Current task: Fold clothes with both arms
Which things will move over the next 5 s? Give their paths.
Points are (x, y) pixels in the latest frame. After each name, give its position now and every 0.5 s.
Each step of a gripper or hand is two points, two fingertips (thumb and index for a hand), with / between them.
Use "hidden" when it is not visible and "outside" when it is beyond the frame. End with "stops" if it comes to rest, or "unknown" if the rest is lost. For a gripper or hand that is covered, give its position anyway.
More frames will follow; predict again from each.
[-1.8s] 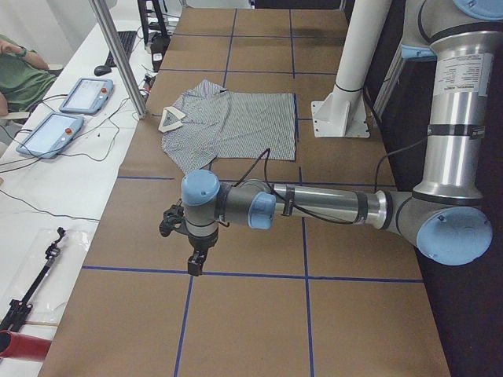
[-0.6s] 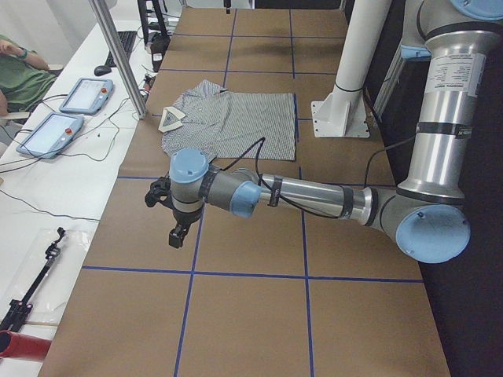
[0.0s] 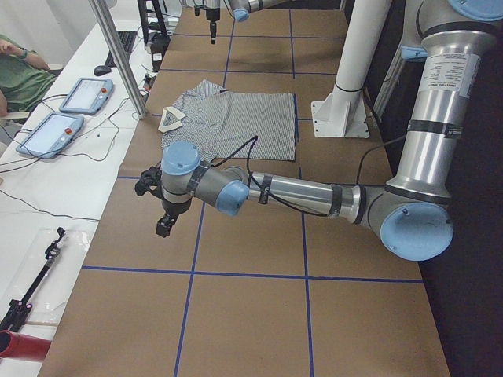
robot's right gripper: (213, 52)/(213, 46) (213, 66)/(213, 59) (209, 76)/(209, 68) (207, 81)/(206, 73) (207, 85)/(207, 77) (207, 85)/(207, 79) (206, 83)/(206, 83) (205, 83)/(205, 83) (204, 95)/(204, 95) (196, 102)/(196, 102) (196, 104)/(195, 102)

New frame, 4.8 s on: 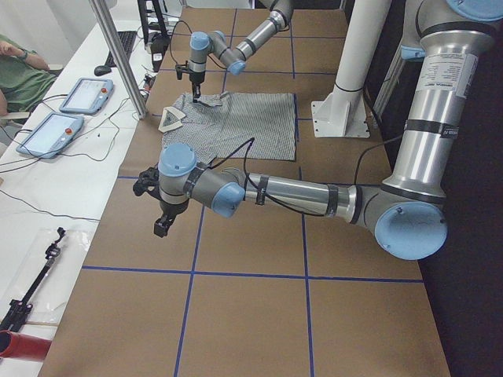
robot's left gripper: (164, 233)/(180, 211) (167, 217)/(178, 195) (184, 181)/(187, 162) (187, 170)/(188, 154) (187, 175)/(188, 160) (189, 178)/(189, 163) (188, 179)/(189, 166) (188, 176)/(188, 170) (184, 164)/(184, 163) (187, 138)/(187, 138) (191, 127)/(191, 127)
robot's right gripper: (195, 103)/(195, 103) (202, 101)/(201, 94) (217, 80)/(217, 72) (221, 72)/(222, 64) stops

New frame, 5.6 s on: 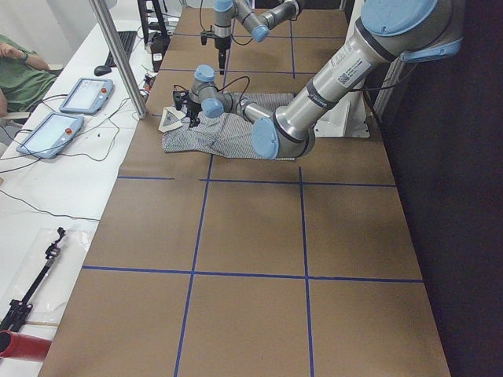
seated person's hand: (2, 46)/(0, 51) (2, 47)/(0, 52) (2, 48)/(0, 53) (2, 48)/(0, 53) (2, 48)/(0, 54) (2, 48)/(0, 54) (2, 49)/(0, 55) (2, 50)/(0, 55) (3, 52)/(2, 59) (4, 56)/(5, 63) (19, 61)/(20, 68)
robot's left gripper: (192, 128)/(189, 117) (199, 133)/(197, 117) (214, 141)/(215, 125) (222, 147)/(225, 130) (223, 147)/(226, 131) (223, 148)/(226, 131) (222, 147)/(225, 131) (222, 147)/(225, 131) (222, 147)/(225, 130) (222, 146)/(225, 130) (229, 154)/(229, 137)
robot's right gripper: (222, 75)/(223, 67) (229, 76)/(231, 68) (257, 78)/(258, 70) (277, 86)/(278, 78) (285, 95)/(286, 85) (288, 97)/(289, 87) (290, 99)/(290, 88) (290, 99)/(290, 90) (290, 98)/(290, 94) stops

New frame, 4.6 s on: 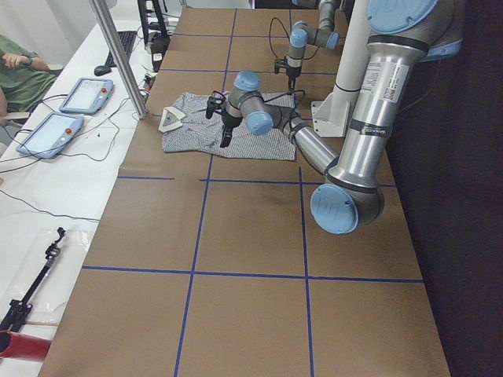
striped polo shirt: (229, 125) (229, 125) (229, 125) (229, 125) (229, 125) (229, 125) (230, 124) (230, 124) (230, 123) (235, 121) (240, 119)
seated person's hand: (5, 57)/(5, 64) (25, 63)/(27, 70) (46, 70)/(48, 75) (57, 74)/(59, 78) stops
robot's left gripper: (222, 147)/(225, 130) (238, 157)/(236, 140) (273, 162)/(266, 146) (289, 161)/(281, 146) (294, 162)/(286, 148) (294, 164)/(287, 151) (293, 162)/(287, 153) (291, 157)/(288, 153) (290, 153)/(289, 152) (294, 144)/(294, 143) (308, 128)/(308, 128)
robot's right gripper: (290, 96)/(290, 95) (290, 93)/(290, 93) (289, 91)/(289, 91) (287, 91)/(287, 91) (287, 91)/(287, 91) (287, 91)/(287, 91) (287, 91)/(287, 91) (287, 91)/(287, 91) (288, 90)/(288, 90) (293, 83)/(293, 83) (302, 71)/(302, 71)

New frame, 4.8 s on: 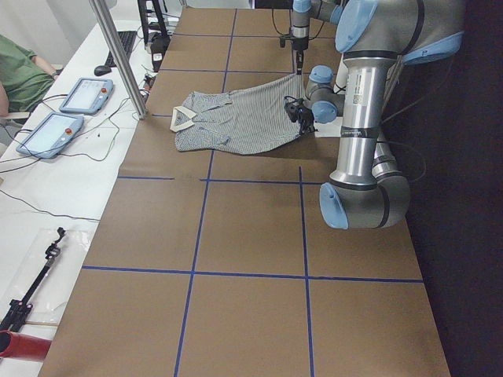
striped polo shirt: (240, 119) (239, 120) (239, 121) (232, 121) (225, 121) (222, 121) stops
robot's left gripper: (301, 135)/(300, 134) (314, 125)/(314, 124) (291, 126)/(291, 125) (255, 130)/(255, 130) (223, 134)/(223, 133) (205, 140)/(205, 140) (197, 144)/(197, 144) (195, 141)/(195, 141) (195, 141)/(195, 137) (194, 147)/(193, 132) (196, 141)/(195, 125)
robot's right gripper: (299, 76)/(299, 76) (303, 69)/(303, 69) (278, 73)/(278, 73) (246, 69)/(246, 69) (222, 74)/(222, 74) (203, 81)/(203, 80) (193, 79)/(193, 79) (193, 81)/(193, 81) (196, 85)/(196, 83) (206, 85)/(207, 79) (228, 88)/(231, 82)

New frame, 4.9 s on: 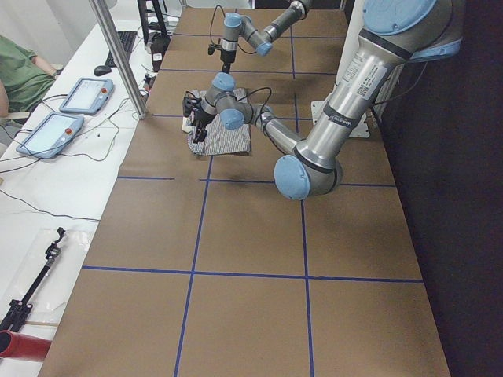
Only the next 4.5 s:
striped polo shirt: (219, 122) (219, 122) (219, 122) (229, 117) (239, 113) (260, 103) (266, 102) stops
seated person's hand: (57, 75)/(59, 79) (57, 75)/(59, 79) (57, 75)/(59, 79) (57, 75)/(59, 79) (57, 75)/(59, 79) (57, 75)/(59, 79) (57, 75)/(59, 79) (57, 75)/(59, 79) (52, 71)/(54, 75) (13, 45)/(12, 49)
robot's left gripper: (195, 142)/(194, 126) (198, 137)/(197, 121) (198, 137)/(197, 121) (198, 136)/(197, 120) (199, 135)/(198, 118) (203, 134)/(202, 118) (218, 131)/(216, 115) (262, 129)/(256, 115) (279, 135)/(272, 123) (276, 136)/(271, 128)
robot's right gripper: (226, 87)/(228, 81) (237, 93)/(240, 87) (240, 95)/(241, 93) (246, 93)/(246, 93) (272, 88)/(272, 88) (296, 84)/(296, 84) (307, 82)/(307, 81) (298, 79)/(297, 74) (287, 74)/(286, 70) (285, 74)/(285, 70)

